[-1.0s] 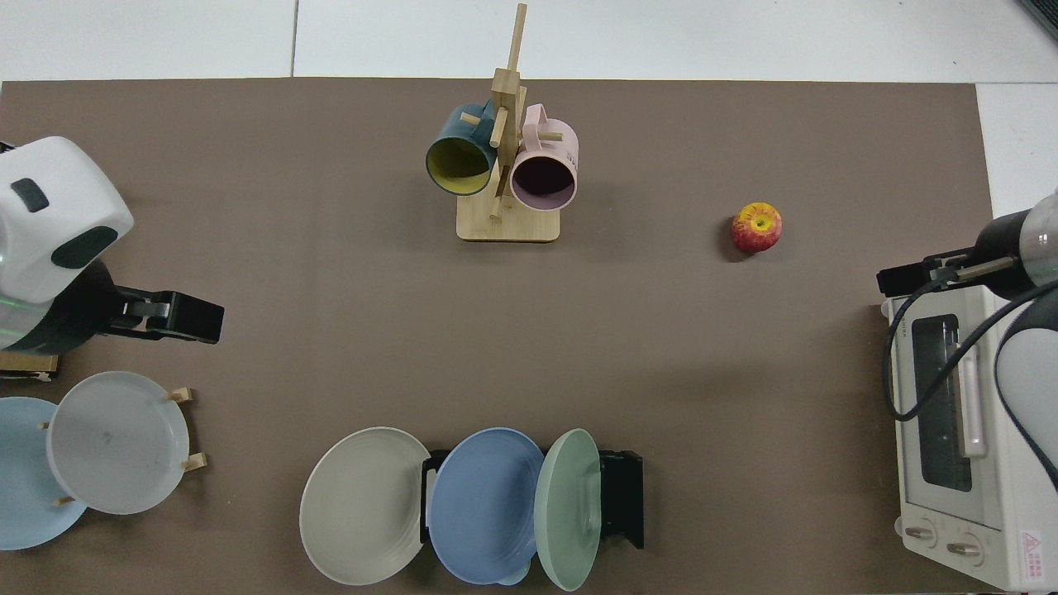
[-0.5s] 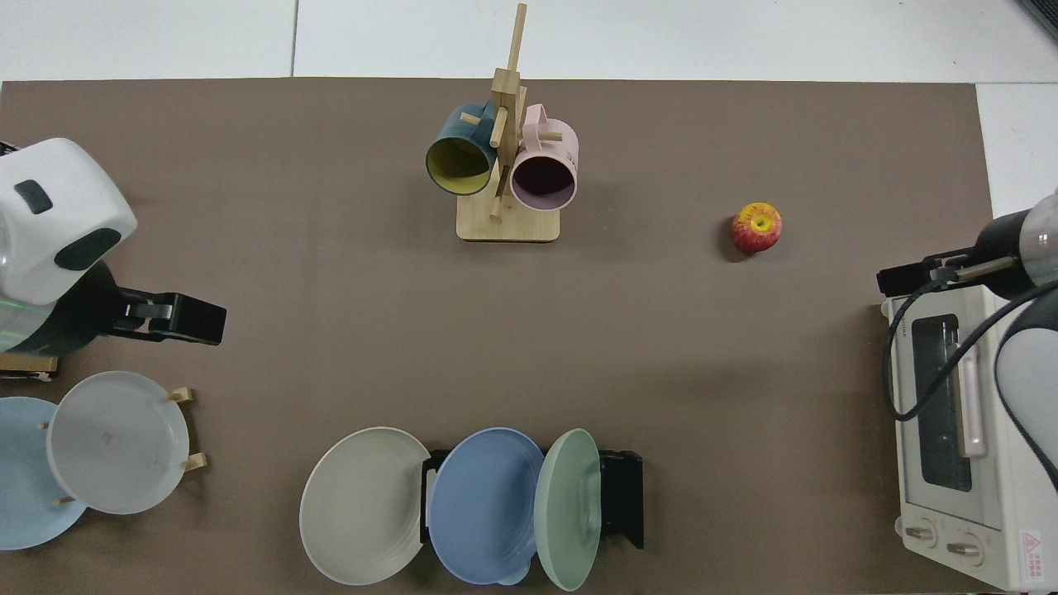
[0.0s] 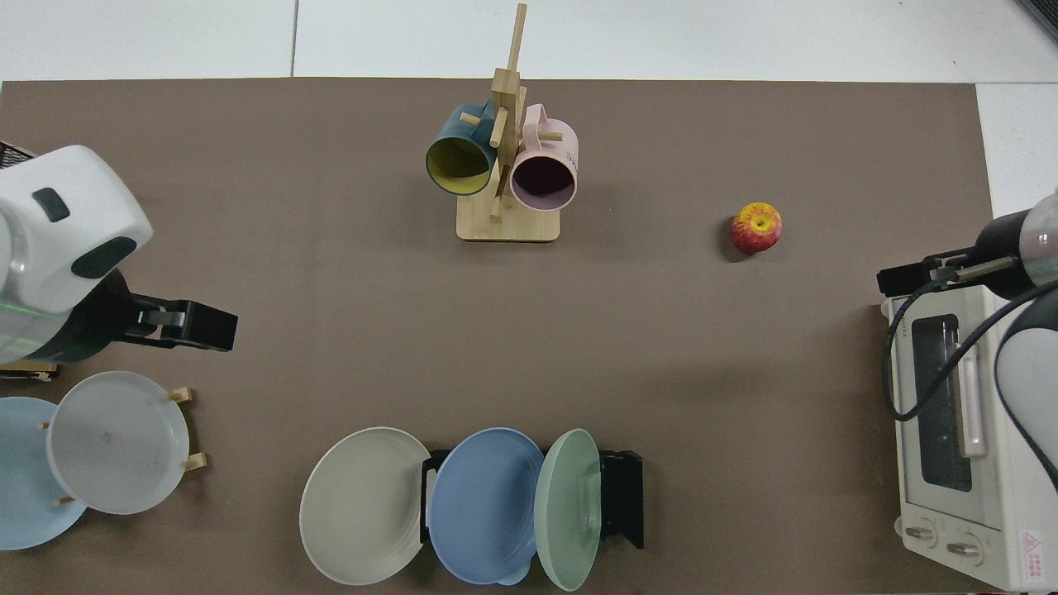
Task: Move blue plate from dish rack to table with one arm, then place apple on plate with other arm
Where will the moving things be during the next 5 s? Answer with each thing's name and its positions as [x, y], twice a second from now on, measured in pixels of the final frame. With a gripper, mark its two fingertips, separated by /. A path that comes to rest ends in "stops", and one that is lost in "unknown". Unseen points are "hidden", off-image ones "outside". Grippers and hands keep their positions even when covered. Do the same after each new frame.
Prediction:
blue plate: [488, 506] [488, 506] [488, 506] [488, 506] [488, 506] [488, 501] [446, 472] [436, 373] [438, 338] [465, 327] [501, 321]
red-yellow apple: [756, 228] [756, 228] [756, 228] [756, 228] [756, 228] [756, 228] [756, 228] [748, 231] [755, 209] [769, 223] [786, 252]
robot's left gripper: [222, 338]/[120, 330] [284, 404]/[191, 393] [405, 431]/[330, 417] [454, 467]/[387, 452] [475, 500]/[414, 483] [468, 502]/[445, 495] [413, 471]/[402, 468] [396, 378]/[386, 377] [397, 340]/[390, 341] [435, 332]/[428, 333] [455, 316]/[426, 321]
robot's right gripper: [965, 267]/[886, 283] [967, 267]/[888, 283] [978, 266]/[898, 281] [886, 200]/[818, 214] [795, 194]/[737, 207] [786, 193]/[731, 211] [768, 208]/[716, 228] [754, 214]/[717, 230] [763, 187]/[722, 199] [776, 206]/[733, 217] [801, 232]/[756, 245]

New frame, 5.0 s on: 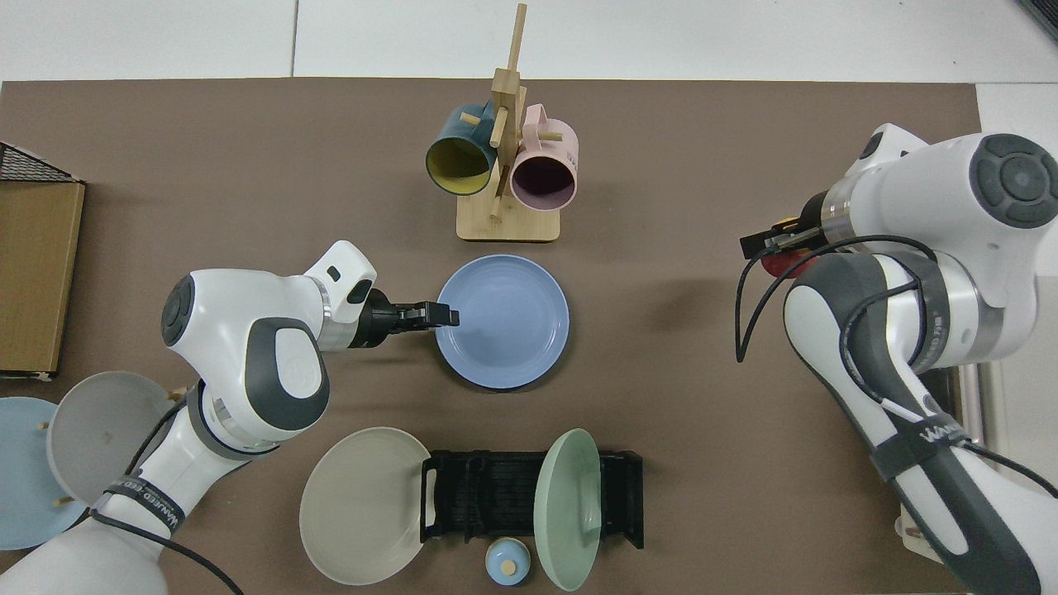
red-yellow apple: [790, 253] [733, 249] [609, 276] hidden hidden hidden hidden [501, 347] stops
robot's left gripper: [457, 318]/[429, 322] [427, 311]/[382, 312] [370, 350]/[299, 343] [333, 339]/[246, 332] [316, 335]/[227, 329] [330, 344]/[241, 330] [321, 331]/[228, 312] [278, 292]/[182, 279] [239, 291]/[138, 282] [226, 328]/[123, 320] [215, 327]/[111, 321]
robot's right gripper: [800, 231]/[756, 244] [753, 229]/[709, 236] [622, 256]/[580, 259] [541, 301]/[497, 300] [517, 331]/[474, 331] [528, 332]/[486, 331] [528, 328]/[487, 327] [548, 307]/[488, 304] [693, 267]/[624, 268] [849, 269]/[775, 278] [939, 275]/[862, 280]

